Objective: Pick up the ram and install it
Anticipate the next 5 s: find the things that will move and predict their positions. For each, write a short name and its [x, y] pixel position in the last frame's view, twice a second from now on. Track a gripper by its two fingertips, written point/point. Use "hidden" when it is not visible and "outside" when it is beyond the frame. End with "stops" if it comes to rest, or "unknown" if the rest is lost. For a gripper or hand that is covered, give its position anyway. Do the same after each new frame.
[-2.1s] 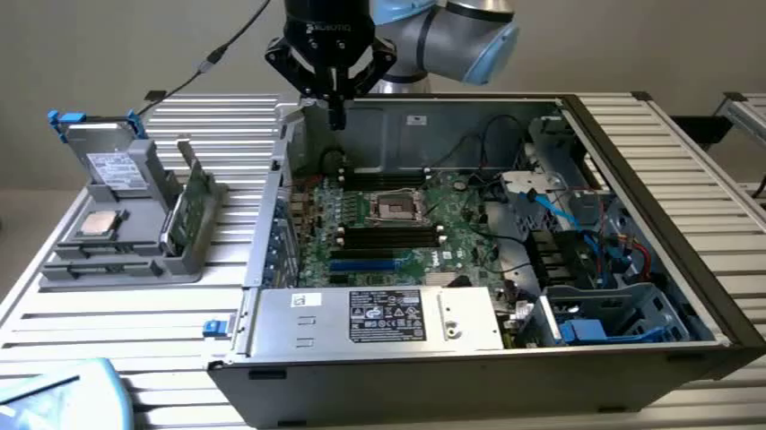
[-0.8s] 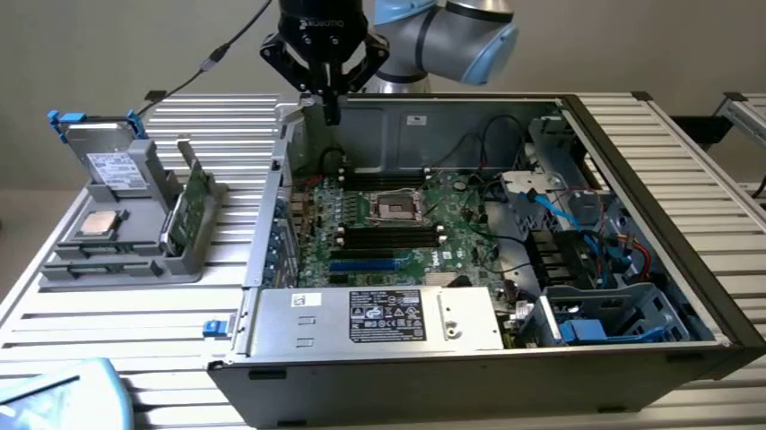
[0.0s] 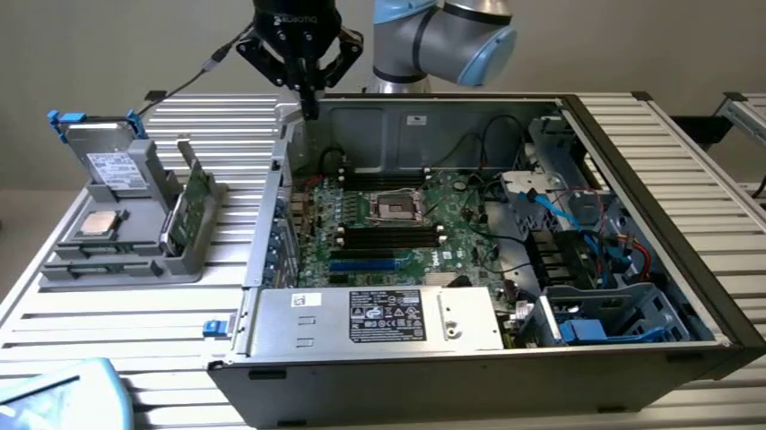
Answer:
gripper: [313, 114]/[312, 114] [295, 113]/[294, 113] [275, 112]/[275, 112] [256, 112]/[256, 112] [237, 112]/[236, 112] [217, 113]/[217, 113] [197, 114]/[197, 114] [177, 116]/[176, 116] [157, 118]/[157, 118] [138, 121]/[138, 121] [120, 124]/[119, 124]

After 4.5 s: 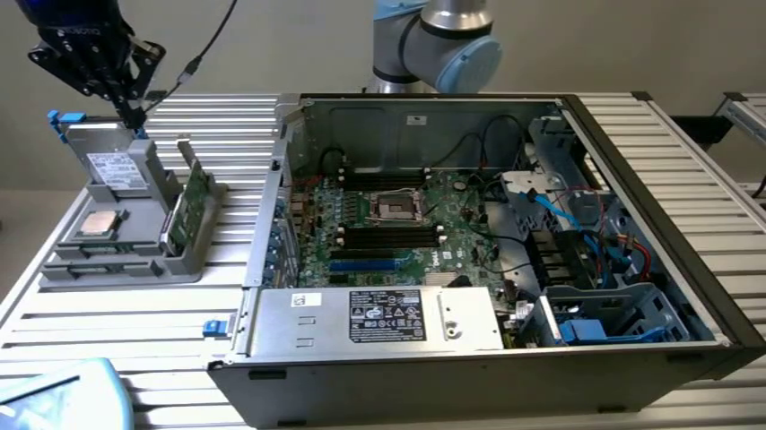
gripper: [138, 121]/[138, 121] [120, 124]/[119, 124] [101, 126]/[101, 126] [84, 125]/[83, 125] [78, 124]/[77, 124] [71, 122]/[71, 122] [67, 123]/[67, 123] [65, 124]/[64, 124] [59, 127]/[59, 127] [54, 133]/[53, 133] [51, 139]/[50, 139]

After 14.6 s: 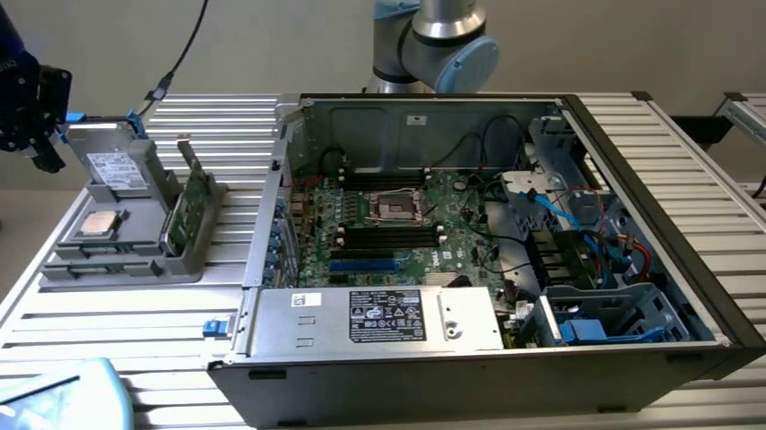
gripper: [52, 166]/[52, 166] [52, 166]/[52, 166] [52, 166]/[52, 167] [52, 166]/[52, 167] [52, 166]/[52, 166] [53, 166]/[53, 167] [54, 167]/[54, 168] [55, 167]/[54, 168] [59, 162]/[50, 174] [63, 166]/[53, 181] [67, 173]/[56, 188]

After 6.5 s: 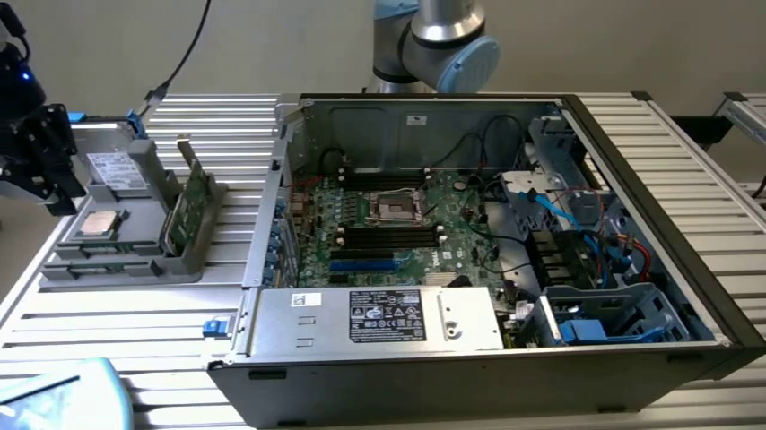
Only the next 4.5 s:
gripper: [75, 196]/[66, 212] [78, 202]/[69, 218] [81, 208]/[73, 224] [85, 214]/[76, 230] [88, 220]/[80, 235] [91, 225]/[83, 241] [94, 230]/[87, 246] [97, 236]/[90, 251] [100, 240]/[93, 256] [103, 245]/[96, 261]

